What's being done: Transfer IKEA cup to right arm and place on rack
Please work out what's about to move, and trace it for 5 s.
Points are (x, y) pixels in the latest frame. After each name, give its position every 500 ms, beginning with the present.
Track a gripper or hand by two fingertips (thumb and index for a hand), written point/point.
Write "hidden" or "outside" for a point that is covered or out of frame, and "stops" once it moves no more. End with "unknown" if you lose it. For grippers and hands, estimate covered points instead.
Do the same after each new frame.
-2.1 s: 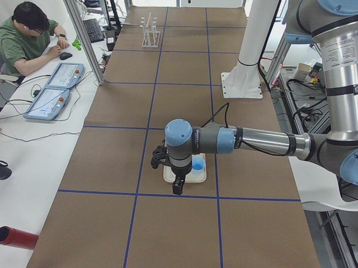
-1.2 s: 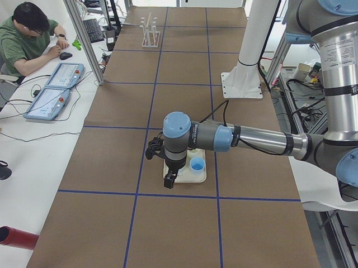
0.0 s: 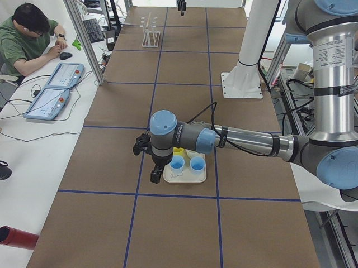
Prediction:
light blue cup: (177, 165) (177, 165) (177, 165) (177, 165) (177, 165) (177, 165) (177, 165) (177, 164) (175, 163) (165, 151) (151, 135)
robot's left gripper: (157, 181)/(166, 164) (165, 180)/(171, 163) (171, 182)/(175, 165) (174, 180)/(177, 164) (175, 178)/(177, 166) (174, 175)/(176, 165) (175, 174)/(176, 166) (175, 171)/(175, 169) (175, 167)/(175, 166) (166, 169)/(166, 169) (148, 151)/(148, 151)
robot's right gripper: (182, 15)/(179, 11) (184, 21)/(182, 16) (185, 22)/(182, 17) (185, 22)/(182, 18) (185, 22)/(182, 18) (185, 22)/(182, 18) (185, 22)/(182, 18) (185, 22)/(182, 18) (185, 22)/(182, 18) (182, 22)/(179, 17) (175, 23)/(170, 19)

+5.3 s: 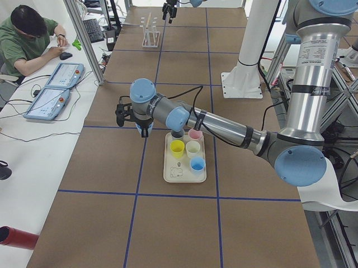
light blue cup: (144, 126) hidden hidden hidden hidden hidden hidden (166, 39) stops
robot's left gripper: (145, 135)/(145, 135) (146, 105)/(146, 104) (147, 77)/(147, 77) (154, 63)/(154, 63) (160, 55)/(160, 54) (166, 50)/(165, 49) (168, 48)/(167, 48) stops
robot's right gripper: (171, 24)/(165, 20) (160, 30)/(153, 26) (159, 42)/(150, 35) (161, 48)/(151, 42) (165, 52)/(154, 45) (170, 52)/(159, 45) (174, 53)/(162, 45) stops

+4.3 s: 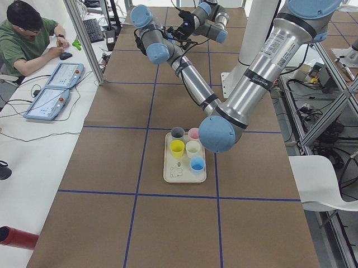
light blue cup: (166, 39) (166, 39) (166, 39) (166, 38) (167, 37) (167, 36) (166, 35) (159, 32) (153, 29) (151, 22) (153, 14)
robot's left gripper: (170, 48)/(170, 48) (170, 48)/(170, 48) (170, 48)/(170, 48) (170, 48)/(170, 48) (171, 48)/(169, 44) (170, 51)/(163, 39) (160, 54)/(153, 40) (152, 76)/(147, 60) (146, 100)/(146, 84) (136, 122)/(142, 107) (136, 136)/(144, 122)
robot's right gripper: (175, 52)/(163, 44) (176, 53)/(164, 45) (176, 53)/(164, 44) (174, 52)/(164, 45) (173, 53)/(165, 47) (173, 52)/(165, 46) (171, 47)/(163, 40) (161, 43)/(155, 36) (156, 32)/(149, 25) (153, 23)/(147, 16) (156, 8)/(149, 5)

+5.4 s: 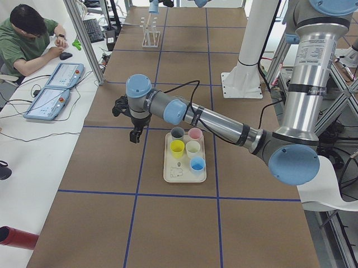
light blue cup: (154, 7) (154, 10) (155, 13) (156, 15) (156, 17) (156, 18) (155, 19) (154, 19) (154, 20) stops
hand on the right: (60, 45)/(64, 47) (60, 45)/(64, 47) (60, 45)/(64, 47) (60, 45)/(64, 46) (60, 45)/(65, 47) (61, 45)/(66, 47) (69, 36)/(73, 37) (77, 26)/(81, 27) (83, 19)/(86, 20) stops
robot's right gripper: (157, 2)/(151, 1) (156, 1)/(151, 3) (157, 3)/(151, 5) (157, 7)/(151, 10) (157, 9)/(151, 12) (157, 10)/(151, 13) (155, 11)/(149, 14) (155, 11)/(149, 14) (154, 11)/(149, 15) (155, 13)/(149, 16) (154, 14)/(149, 18)

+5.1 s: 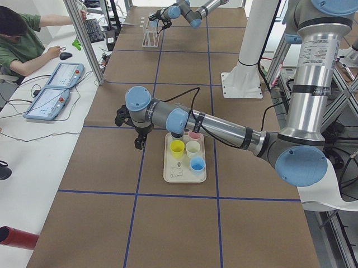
hand on the right: (83, 18)/(86, 20) (78, 20)/(81, 21) (69, 24)/(74, 24) (56, 30)/(60, 32) (56, 39)/(60, 40) (61, 45)/(65, 47) (61, 45)/(65, 47) (61, 45)/(65, 47) (60, 45)/(64, 47) (61, 45)/(65, 47) (63, 46)/(67, 48)
robot's left gripper: (143, 146)/(150, 129) (143, 146)/(150, 129) (143, 146)/(150, 130) (142, 142)/(150, 125) (145, 134)/(154, 119) (148, 143)/(156, 129) (159, 151)/(166, 137) (167, 155)/(172, 142) (170, 157)/(175, 145) (174, 153)/(175, 151) (174, 151)/(174, 151)
robot's right gripper: (155, 14)/(149, 18) (155, 15)/(149, 19) (156, 15)/(148, 19) (154, 13)/(146, 16) (157, 18)/(148, 16) (163, 25)/(153, 17) (164, 28)/(157, 20) (165, 32)/(159, 24) stops

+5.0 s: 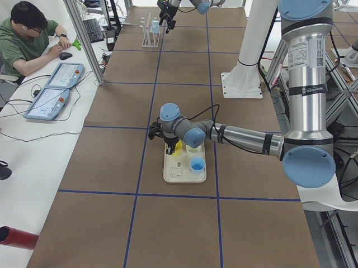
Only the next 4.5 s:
yellow cup: (175, 148) (161, 139) (153, 117) (149, 85) (147, 66) hidden hidden hidden hidden hidden
small green plastic item: (77, 44) (77, 44) (73, 44) (66, 45) (62, 45) hidden hidden hidden hidden hidden
hand on the right: (63, 46)/(67, 48) (68, 44)/(73, 44) (67, 43)/(72, 43) (63, 44)/(68, 45) (61, 44)/(66, 46) (60, 44)/(64, 45) stops
robot's left gripper: (174, 151)/(174, 151) (161, 150)/(161, 150) (152, 124)/(152, 123) (151, 86)/(151, 86) (149, 60)/(149, 60) (156, 49)/(156, 48) (161, 45)/(161, 44) (165, 45)/(165, 45) stops
robot's right gripper: (166, 34)/(160, 26) (167, 34)/(161, 27) (167, 37)/(160, 30) (161, 39)/(153, 32) (158, 47)/(150, 40) (162, 53)/(152, 46) (165, 54)/(156, 47) (166, 53)/(157, 45) stops

